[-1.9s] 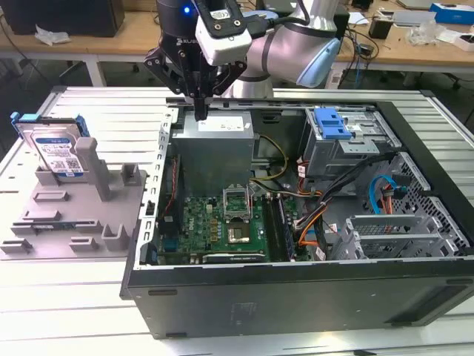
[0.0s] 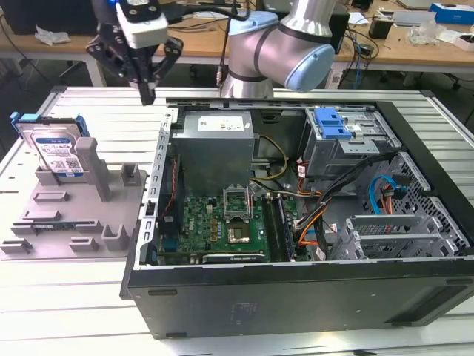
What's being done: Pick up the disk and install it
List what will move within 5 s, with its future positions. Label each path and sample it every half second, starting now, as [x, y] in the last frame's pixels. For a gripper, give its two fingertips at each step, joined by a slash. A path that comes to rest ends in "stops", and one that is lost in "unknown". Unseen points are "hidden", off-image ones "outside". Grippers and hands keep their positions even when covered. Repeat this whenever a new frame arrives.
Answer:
gripper: [148, 105]/[148, 105] [131, 104]/[131, 104] [111, 102]/[110, 102] [95, 102]/[95, 101] [84, 101]/[84, 101] [71, 99]/[71, 99] [69, 99]/[69, 99] stops

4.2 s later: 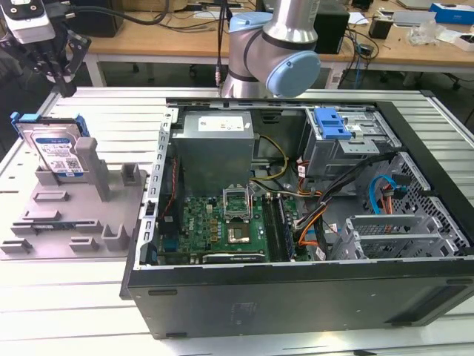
gripper: [69, 99]/[69, 99] [67, 99]/[67, 99] [66, 99]/[66, 99] [68, 99]/[63, 99] [75, 97]/[54, 100] [76, 96]/[52, 101] [76, 95]/[52, 102] stops

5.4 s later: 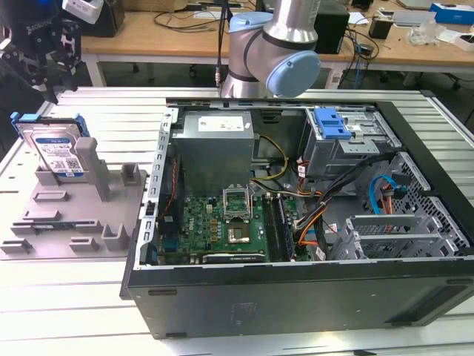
gripper: [70, 95]/[53, 106] [68, 95]/[54, 107] [67, 95]/[55, 108] [66, 95]/[55, 108] [65, 96]/[55, 109] [64, 98]/[55, 110] [66, 99]/[57, 112] [66, 100]/[58, 112] [65, 100]/[56, 112] [58, 99]/[49, 112] [54, 99]/[45, 112]

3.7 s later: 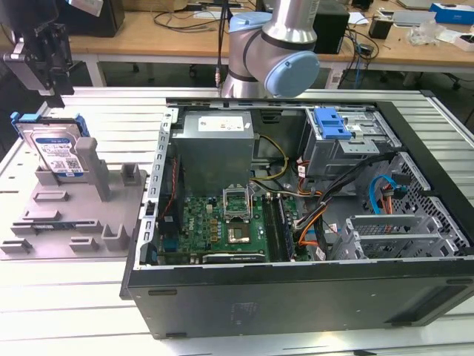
gripper: [66, 100]/[58, 112] [62, 100]/[53, 112] [57, 99]/[48, 112] [52, 99]/[43, 112] [46, 100]/[37, 113] [41, 101]/[32, 114] [37, 102]/[27, 115] [35, 105]/[25, 119] [36, 109]/[26, 122] [37, 112]/[28, 125] [38, 114]/[29, 127]

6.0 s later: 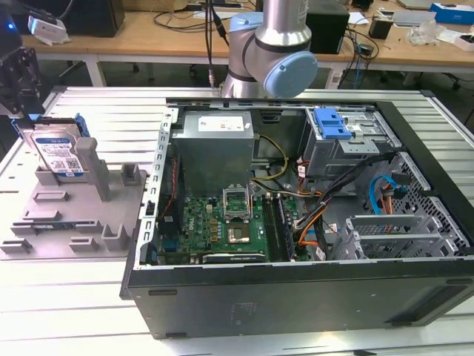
gripper: [38, 119]/[29, 133] [39, 121]/[30, 134] [41, 123]/[32, 137] [42, 125]/[33, 139] [43, 127]/[34, 140] stops

